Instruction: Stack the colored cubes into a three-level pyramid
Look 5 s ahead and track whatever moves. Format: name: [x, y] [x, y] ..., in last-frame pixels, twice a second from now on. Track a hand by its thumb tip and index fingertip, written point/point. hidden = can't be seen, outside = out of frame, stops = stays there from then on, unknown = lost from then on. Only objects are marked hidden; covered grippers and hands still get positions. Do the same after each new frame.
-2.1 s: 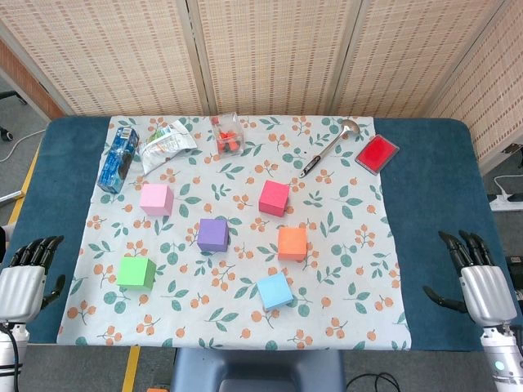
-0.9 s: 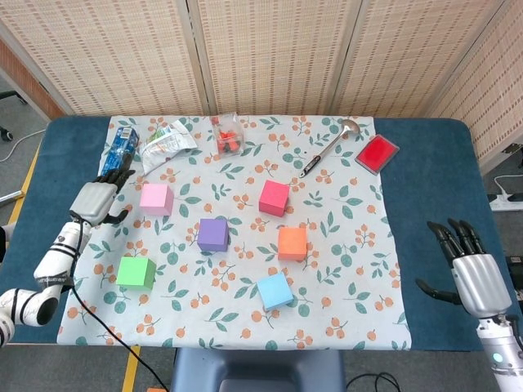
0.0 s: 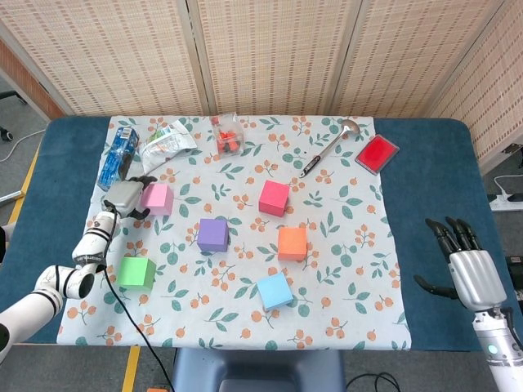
pink cube: [156, 200] [153, 204] [156, 231] [171, 232] [180, 231] [184, 233] [187, 234] stops
left robot hand: [149, 210]/[156, 180] [145, 216]/[152, 187] [148, 243]/[155, 215] [162, 244]/[170, 216] [172, 243]/[179, 215] [176, 245]/[184, 216] [180, 245]/[188, 216] [181, 245]/[189, 216] [181, 246]/[188, 217] [181, 246]/[190, 217] [181, 247]/[192, 214]
right robot hand: [414, 276]/[426, 220] [418, 276]/[430, 219] [417, 279]/[428, 221] [420, 280]/[432, 223] [423, 280]/[437, 224] [425, 280]/[439, 223] [427, 279]/[443, 223] [429, 280]/[444, 223] stops

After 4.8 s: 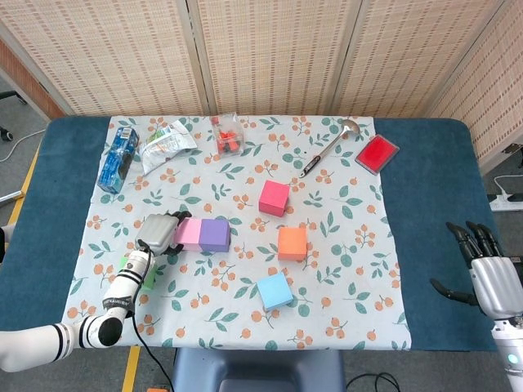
orange cube: [292, 243] [292, 243] [292, 243] [292, 243] [292, 243] [292, 243] [292, 243] [284, 243] [261, 238] [250, 235] [245, 235]
left robot hand: [181, 246]/[191, 216] [181, 248]/[193, 211] [177, 248]/[189, 209] [148, 250]/[159, 213] [124, 261]/[132, 225] [115, 266]/[122, 232] stops
right robot hand: [431, 279]/[447, 223] [431, 280]/[447, 224] [432, 280]/[448, 223] [424, 279]/[437, 222] [346, 271]/[341, 218] [308, 261]/[300, 220] [298, 258]/[292, 224] [287, 257]/[285, 225] [265, 253]/[260, 220] [254, 248]/[249, 217] [249, 248]/[245, 217]

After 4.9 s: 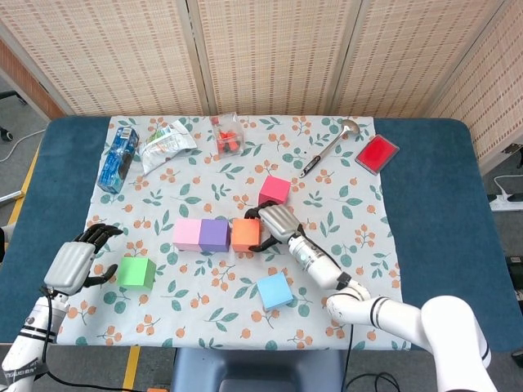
right robot hand: [250, 248]/[246, 217] [247, 249]/[243, 218] [245, 249]/[241, 218] [244, 249]/[240, 218] [244, 248]/[239, 217] [243, 249]/[236, 213] [243, 250]/[234, 207] [246, 252]/[234, 203] [256, 245]/[240, 196] [259, 237]/[243, 191] [253, 236]/[238, 190]

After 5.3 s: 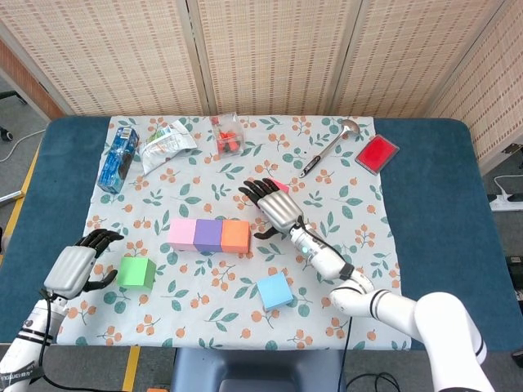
green cube: [136, 274] [136, 274] [135, 273] [136, 264] [150, 233] [174, 226] [188, 225] stops
left robot hand: [116, 271]/[123, 238] [124, 289]/[136, 245] [131, 288]/[142, 247] [134, 278]/[141, 246] [147, 247]/[154, 215] [171, 238]/[179, 206] [186, 237]/[195, 206] stops
right robot hand: [255, 234]/[239, 189] [299, 222]/[287, 169] [343, 232]/[341, 176] [372, 243]/[377, 186] [396, 253]/[406, 194] [404, 257]/[417, 196] [410, 259]/[426, 198] [411, 258]/[427, 198] [412, 258]/[428, 198] stops

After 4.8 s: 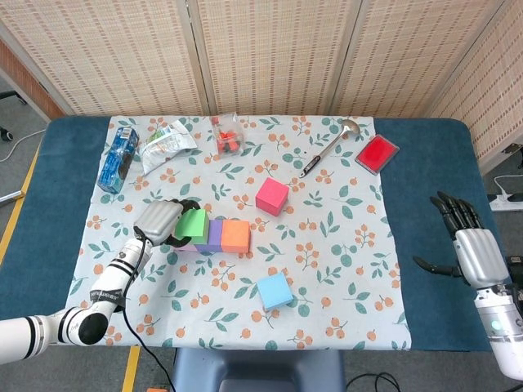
red cube: [272, 197] [272, 197] [272, 197] [272, 197] [272, 197] [272, 197] [272, 197] [272, 197] [272, 197] [272, 194] [266, 209]
left robot hand: [190, 238]/[199, 208] [190, 238]/[198, 207] [190, 238]/[200, 198] [188, 243]/[202, 199] [183, 243]/[195, 195] [148, 247]/[156, 200] [116, 254]/[119, 207] [100, 265]/[100, 218] [98, 272]/[97, 224] [97, 274]/[96, 226] [96, 276]/[94, 228]
right robot hand: [413, 258]/[431, 198] [414, 257]/[432, 198] [415, 257]/[433, 198] [415, 257]/[434, 198] [412, 256]/[427, 197] [365, 243]/[371, 186] [317, 229]/[317, 178] [283, 219]/[283, 175] [272, 213]/[275, 178] [274, 209]/[274, 177] [272, 224]/[263, 190]

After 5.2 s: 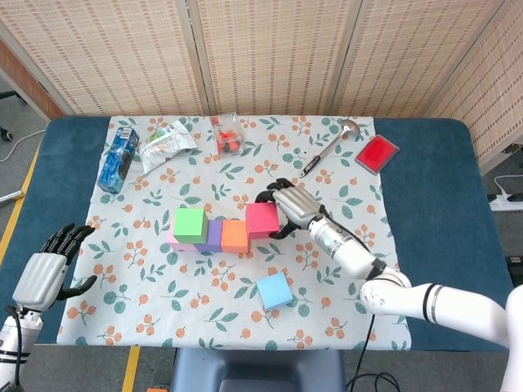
red cube: [262, 220] [238, 227] [228, 227] [223, 226] stops
right robot hand: [270, 235]/[257, 201] [247, 241]/[231, 208] [237, 240]/[222, 207] [231, 240]/[219, 207] [229, 239]/[218, 207] [227, 241]/[216, 208] [226, 240]/[215, 207] [227, 240]/[215, 203] [229, 239]/[216, 196] [234, 239]/[221, 195] [230, 242]/[217, 198]

